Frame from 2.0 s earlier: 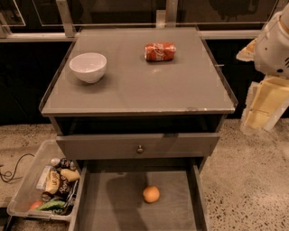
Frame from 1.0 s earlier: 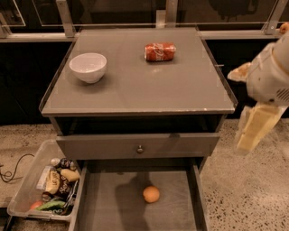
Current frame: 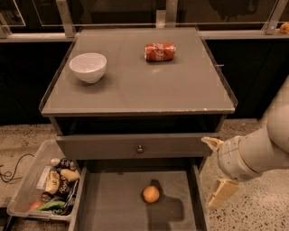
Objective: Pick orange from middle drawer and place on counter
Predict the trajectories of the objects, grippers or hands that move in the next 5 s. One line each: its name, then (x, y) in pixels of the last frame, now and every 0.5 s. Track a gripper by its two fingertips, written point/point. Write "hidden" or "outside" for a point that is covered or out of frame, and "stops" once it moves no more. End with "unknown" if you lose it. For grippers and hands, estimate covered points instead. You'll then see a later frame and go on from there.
robot gripper: (202, 139)/(211, 208) (198, 146)/(205, 213) (185, 166)/(188, 228) (178, 171)/(178, 228) (174, 166)/(171, 219) (172, 168)/(168, 219) (171, 170)/(165, 219) (162, 171)/(157, 218) (155, 171)/(150, 217) (156, 171)/(150, 216) (160, 172)/(152, 215)

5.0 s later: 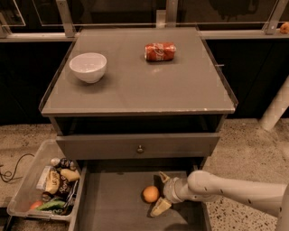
orange: (151, 194) (151, 194) (151, 192) (151, 193) (150, 192) (155, 189) (160, 186) (174, 179) (188, 165) (199, 143) (207, 124)
robot gripper: (160, 172)/(152, 215) (156, 178)/(149, 208) (154, 182)/(149, 202) (153, 182)/(149, 202) (152, 182)/(148, 202) (158, 179)/(153, 200) (163, 176)/(158, 197) (176, 167)/(172, 191) (191, 151)/(186, 179) (202, 129)/(197, 158) (210, 109)/(204, 138)

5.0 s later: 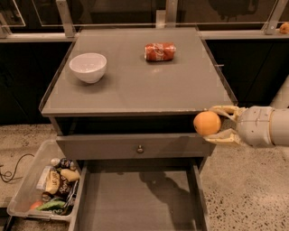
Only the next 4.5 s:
orange: (207, 124) (207, 120) (204, 101) (193, 78) (188, 65) (186, 65) (182, 72) (179, 75) (179, 75) (179, 79)
robot gripper: (210, 109)/(204, 138) (209, 105)/(203, 134) (206, 85)/(202, 116) (194, 62)/(195, 93) (189, 49)/(191, 78) (186, 51)/(188, 78) (181, 59)/(183, 83) (178, 63)/(180, 87) (178, 63)/(180, 87) (178, 66)/(181, 90)

